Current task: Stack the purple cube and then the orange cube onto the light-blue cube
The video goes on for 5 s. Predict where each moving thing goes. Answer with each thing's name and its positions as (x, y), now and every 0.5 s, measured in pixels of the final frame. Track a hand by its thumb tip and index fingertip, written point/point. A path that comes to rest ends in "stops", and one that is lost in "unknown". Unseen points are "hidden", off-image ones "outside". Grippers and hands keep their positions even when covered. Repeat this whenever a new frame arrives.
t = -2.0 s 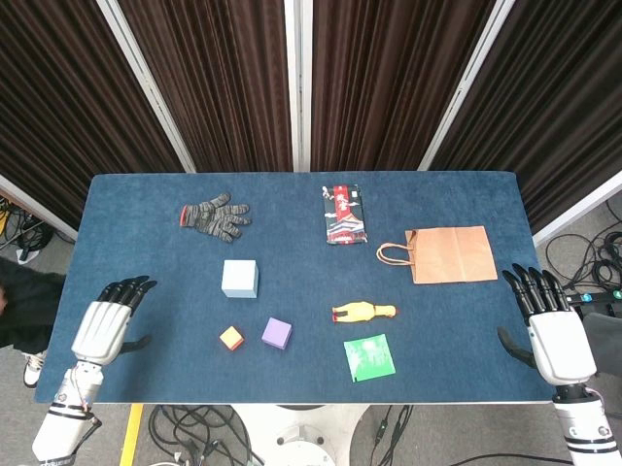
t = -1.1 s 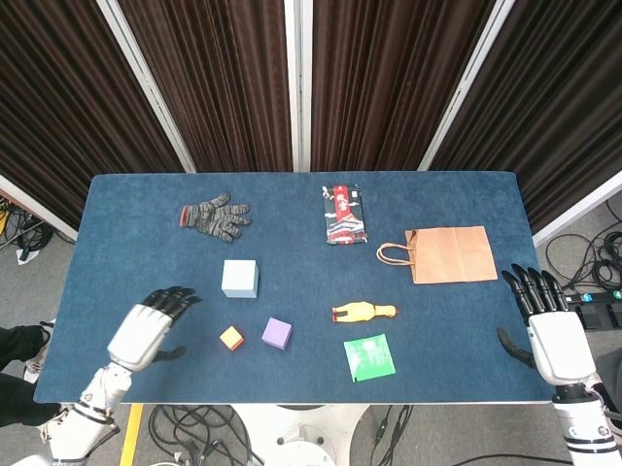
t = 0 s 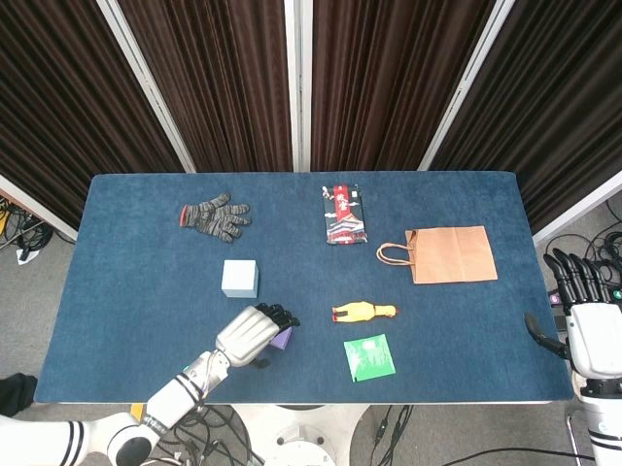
purple cube: (277, 333) (277, 333) (277, 333) (276, 334) (258, 318) (232, 279) (231, 268) (234, 269) stops
left robot hand: (269, 362)/(298, 323) (273, 356)/(301, 319) (269, 351)/(297, 319) (268, 350)/(295, 319) (249, 334)/(276, 302) (229, 294)/(248, 258) (232, 280)/(246, 246) (234, 281)/(247, 247) (236, 282)/(249, 249) (238, 284)/(253, 249) (237, 287)/(257, 235)

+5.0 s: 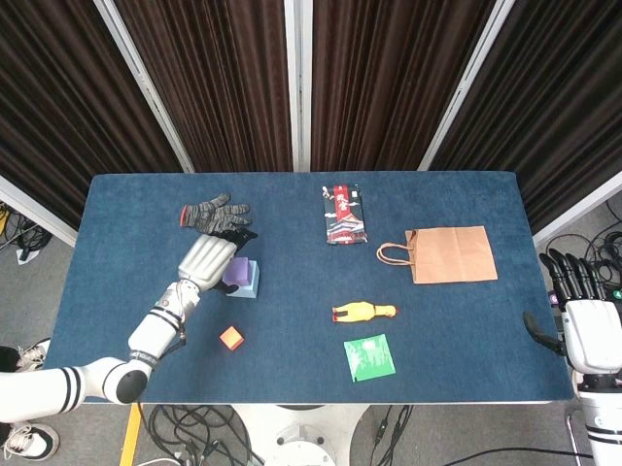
orange cube: (231, 338) (231, 338) (231, 338) (231, 338) (231, 338) (231, 338) (231, 338) (231, 338) (209, 326) (170, 286) (193, 259)
left robot hand: (237, 287)/(257, 235) (201, 304)/(212, 267) (192, 352)/(206, 323) (215, 353)/(234, 333) (229, 353)/(250, 336) (231, 351)/(253, 334) (230, 350)/(253, 333) (229, 352)/(251, 334) (207, 339)/(226, 319) (172, 299)/(186, 274) (198, 270)/(210, 243)

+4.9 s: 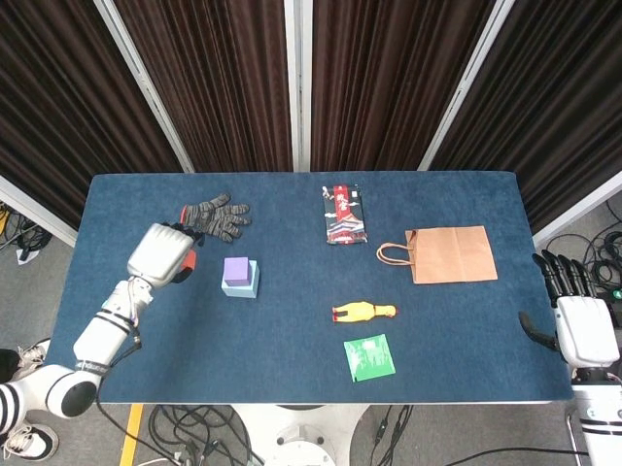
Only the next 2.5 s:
orange cube: (185, 258) (224, 261) (233, 265) stops
left robot hand: (190, 270)/(202, 243) (230, 272)/(243, 245) (239, 275)/(251, 248) (240, 276)/(251, 249) (237, 281)/(255, 240) (186, 293)/(199, 240)

